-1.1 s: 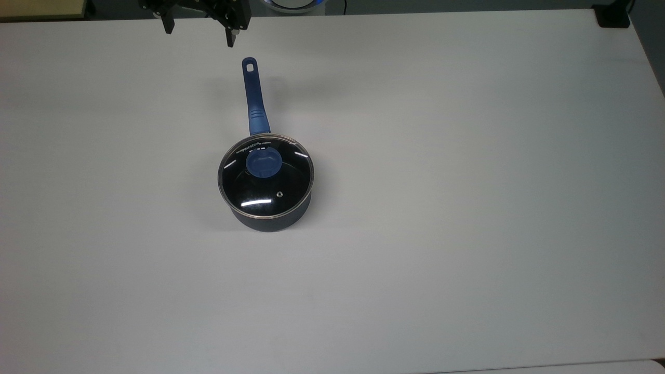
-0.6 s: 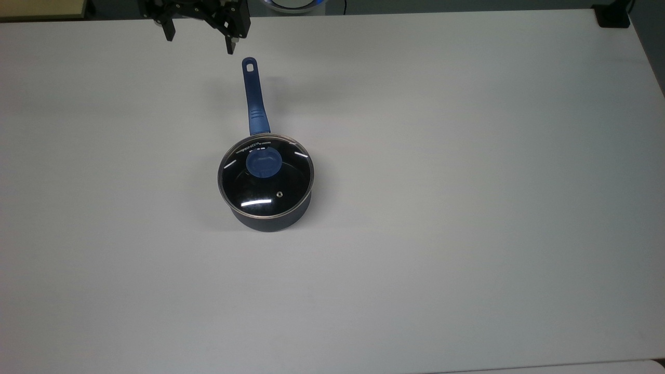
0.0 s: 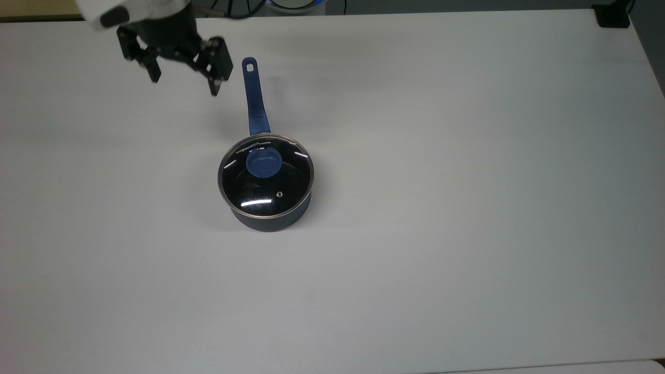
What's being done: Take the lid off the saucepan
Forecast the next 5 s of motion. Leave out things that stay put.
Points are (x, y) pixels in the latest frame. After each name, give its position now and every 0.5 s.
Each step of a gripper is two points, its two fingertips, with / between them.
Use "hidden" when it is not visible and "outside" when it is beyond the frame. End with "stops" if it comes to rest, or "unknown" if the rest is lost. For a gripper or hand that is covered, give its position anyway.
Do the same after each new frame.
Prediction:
glass lid with blue knob: (265, 173) (265, 173) (265, 173) (265, 173) (266, 173) (257, 174) (258, 163) (310, 140) (362, 117) (371, 115) (375, 118)
black robot gripper: (155, 81)/(214, 95) (189, 134)/(247, 143) (238, 158)/(297, 163) (238, 164)/(294, 168) (243, 166)/(286, 169) (234, 166)/(276, 169) (235, 154)/(277, 158) (289, 134)/(332, 134) (346, 113)/(384, 111) (358, 110)/(394, 107) (362, 112)/(399, 108)

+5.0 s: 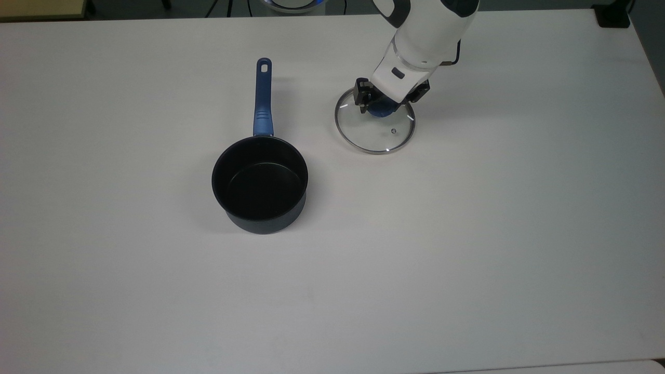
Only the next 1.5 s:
black robot gripper: (363, 112)/(399, 108) (354, 113)/(402, 110) (324, 83)/(375, 85) (220, 61)/(278, 68)

